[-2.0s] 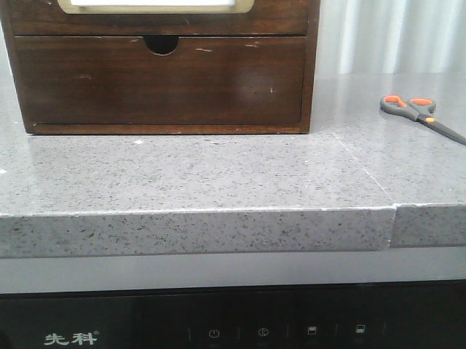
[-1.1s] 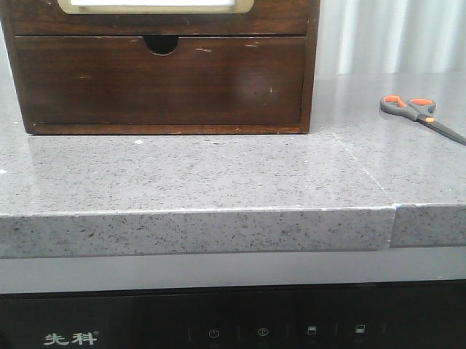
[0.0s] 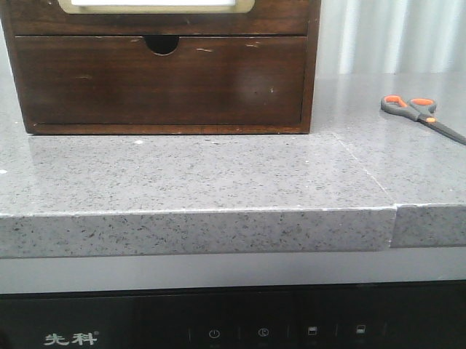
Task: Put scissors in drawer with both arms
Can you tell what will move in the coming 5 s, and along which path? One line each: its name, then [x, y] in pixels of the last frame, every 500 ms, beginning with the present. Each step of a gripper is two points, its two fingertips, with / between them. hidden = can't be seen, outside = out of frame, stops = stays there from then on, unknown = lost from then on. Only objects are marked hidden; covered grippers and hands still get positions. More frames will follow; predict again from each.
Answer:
wooden drawer with white handle: [159, 12] [159, 12] [159, 12] [159, 12] [159, 12] [159, 12] [159, 12] [159, 12] [159, 12] [158, 16] [156, 22]
left gripper: outside outside outside outside outside [33, 49]/[29, 45] [80, 31]/[76, 27] [104, 20]/[100, 16] [106, 15]/[102, 12] [62, 21]/[59, 16] [34, 50]/[30, 42]

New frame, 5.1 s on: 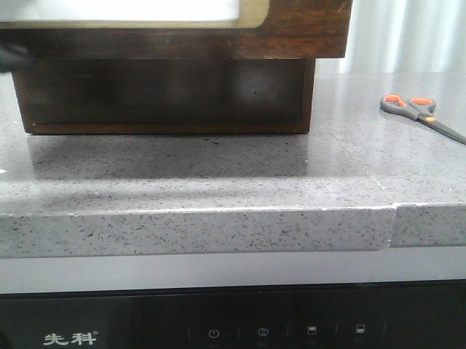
grey and orange scissors: [424, 116] [424, 116] [424, 116] [424, 116] [424, 116] [424, 116] [424, 116] [424, 116] [424, 116] [424, 116] [425, 95]
left gripper: [33, 63]/[28, 53] [10, 61]/[7, 50] outside outside outside outside outside outside outside outside outside
right gripper: outside outside outside outside outside outside outside outside [441, 98]/[465, 93] [423, 115]/[459, 109] [415, 108]/[454, 103]

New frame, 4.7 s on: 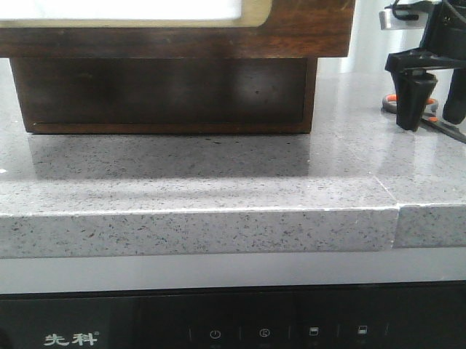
grey and orange scissors: [424, 116] [425, 78] [427, 39] [428, 9] hidden hidden hidden hidden hidden hidden hidden
right gripper: [408, 129]/[453, 121] [422, 92]/[456, 87] [436, 54]/[459, 53] [446, 25]/[461, 26] outside outside outside outside outside outside outside

